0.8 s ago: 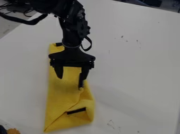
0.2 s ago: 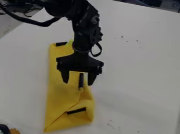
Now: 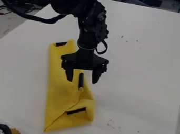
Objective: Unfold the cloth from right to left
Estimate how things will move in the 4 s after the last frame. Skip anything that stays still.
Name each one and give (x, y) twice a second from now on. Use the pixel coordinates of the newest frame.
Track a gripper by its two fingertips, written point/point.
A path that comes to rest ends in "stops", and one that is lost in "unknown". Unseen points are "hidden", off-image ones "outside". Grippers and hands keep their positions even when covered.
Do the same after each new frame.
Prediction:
yellow cloth with black strips: (68, 88) (68, 88) (68, 88) (69, 88) (60, 87) (49, 87) (43, 88) (41, 88) (41, 88)
black robot gripper: (70, 81)/(94, 83) (76, 87)/(88, 87) (79, 90)/(85, 90) (74, 82)/(80, 81) (37, 84)/(43, 82) (13, 90)/(19, 88) (4, 93)/(16, 90) (0, 86)/(15, 83) (0, 80)/(12, 76)

